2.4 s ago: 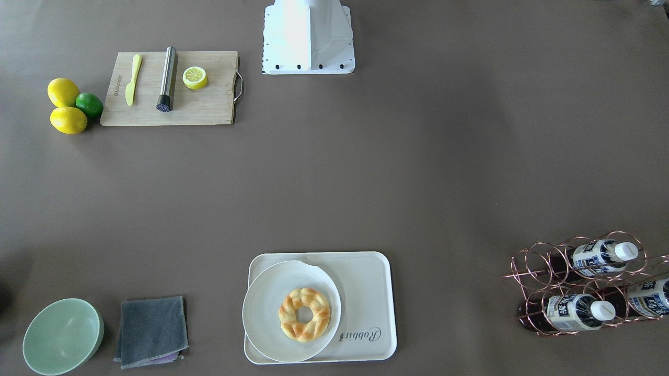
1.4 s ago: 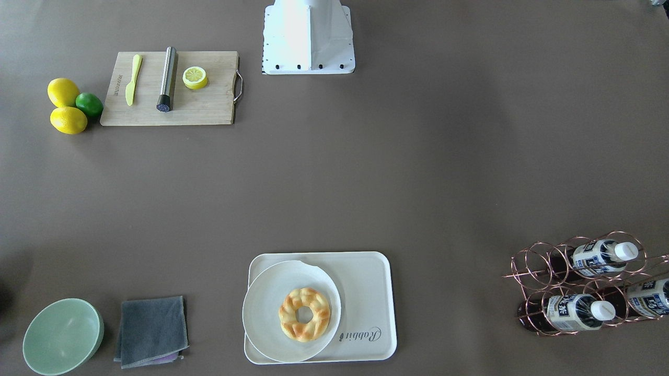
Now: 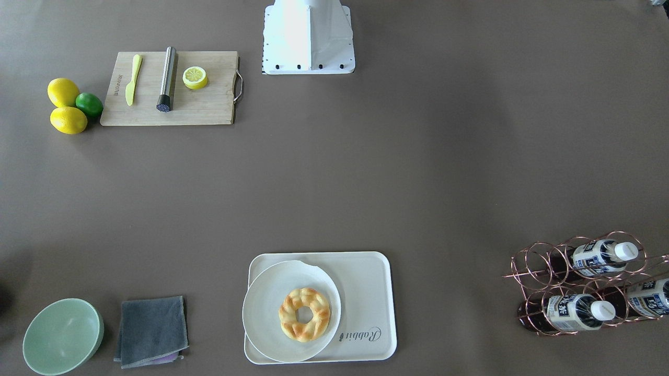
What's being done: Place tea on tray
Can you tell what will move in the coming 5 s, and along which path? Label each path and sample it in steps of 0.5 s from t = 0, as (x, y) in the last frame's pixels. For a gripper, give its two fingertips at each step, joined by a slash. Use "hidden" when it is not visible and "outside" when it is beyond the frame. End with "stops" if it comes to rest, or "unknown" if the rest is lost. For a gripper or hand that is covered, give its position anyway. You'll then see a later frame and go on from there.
robot's left gripper: outside outside outside/(633, 163) outside/(634, 199) (663, 226)/(614, 228) (655, 243)/(609, 243) (653, 251)/(610, 250) (642, 251)/(603, 249) (636, 250)/(601, 248) (633, 250)/(607, 249) (636, 251)/(610, 249)

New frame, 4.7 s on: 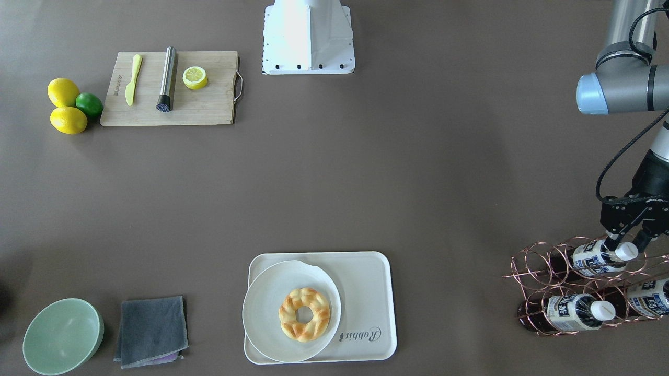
tea bottle with white cap: (592, 258) (592, 258) (592, 258) (592, 258) (593, 258) (594, 256) (606, 246) (620, 232) (635, 219) (598, 200) (551, 180)
robot's left gripper: (634, 250)/(609, 249) (636, 251)/(610, 249) (636, 252)/(610, 251) (637, 255)/(617, 254) (636, 255)/(618, 254) (637, 253)/(619, 252) (644, 250)/(626, 249) (667, 237)/(648, 236) outside outside (624, 160)/(605, 159)

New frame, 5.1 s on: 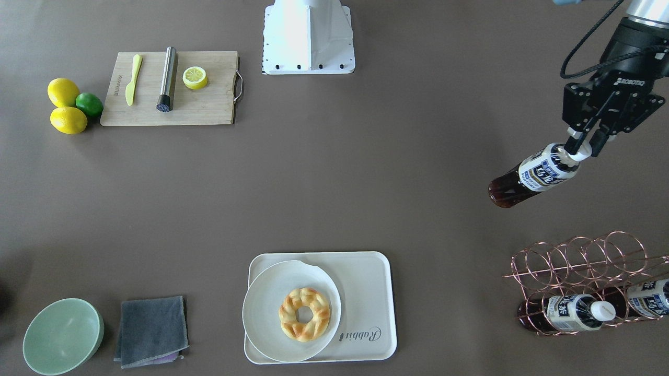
tea bottle with white cap: (537, 174) (455, 149) (394, 137) (360, 143) (326, 150) (319, 152) stops
robot's left gripper: (594, 155)/(575, 154) (491, 128)/(473, 127) (398, 103)/(382, 104) (350, 112)/(334, 113) (334, 125)/(319, 127) (327, 132)/(312, 134) (326, 132)/(311, 134) (328, 133)/(313, 135) (338, 127)/(300, 130) (348, 115)/(303, 115) (431, 128)/(383, 126)

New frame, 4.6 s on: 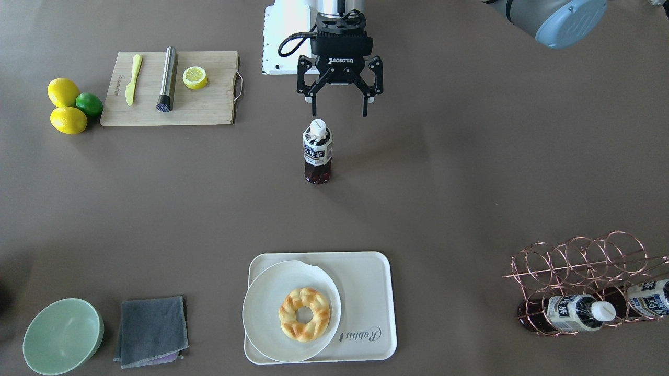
robot's left gripper: (361, 115)/(316, 115) (458, 134)/(409, 132) (614, 159)/(556, 151) outside/(643, 169) outside outside stops
robot's right gripper: outside outside outside (30, 152)/outside (204, 123)/(161, 126) (311, 76)/(264, 76) (327, 83)/(282, 82) (337, 112)/(293, 111) (331, 126)/(288, 126) (333, 129)/(295, 128) (334, 129)/(301, 129)

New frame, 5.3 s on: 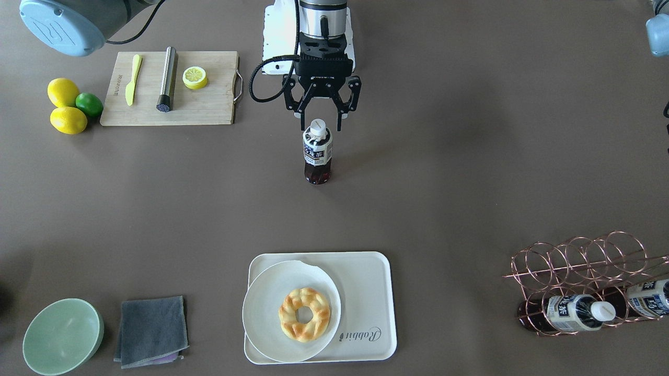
tea bottle with white cap: (318, 154) (318, 154) (318, 154) (318, 154) (319, 155) (316, 167) (317, 196) (346, 254) (355, 281) (360, 287) (362, 280)
robot's right gripper: (338, 130)/(306, 129) (339, 132)/(306, 132) (337, 133)/(304, 133) (329, 136)/(312, 135) (328, 135)/(314, 135) (323, 142)/(307, 141) (323, 176)/(305, 174) (358, 245)/(339, 241) (365, 290)/(347, 284) (368, 289)/(351, 283) (376, 277)/(360, 271)

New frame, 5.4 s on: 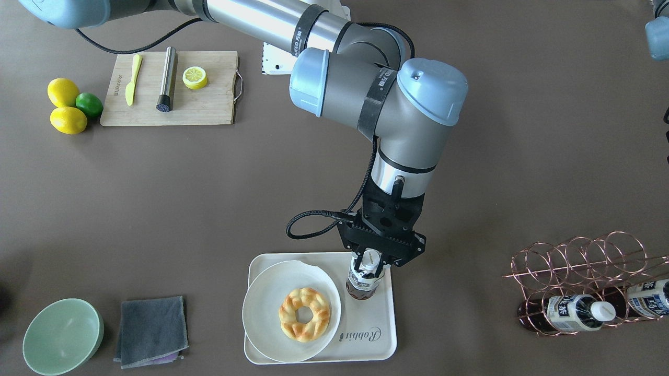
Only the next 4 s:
robot's left gripper: outside outside outside outside outside/(665, 158) outside outside outside outside
robot's right gripper: (376, 274)/(360, 269) (373, 275)/(357, 270) (374, 275)/(357, 269) (396, 273)/(348, 259) (386, 222)/(328, 210) (226, 196)/(172, 187) (54, 181)/outside outside outside

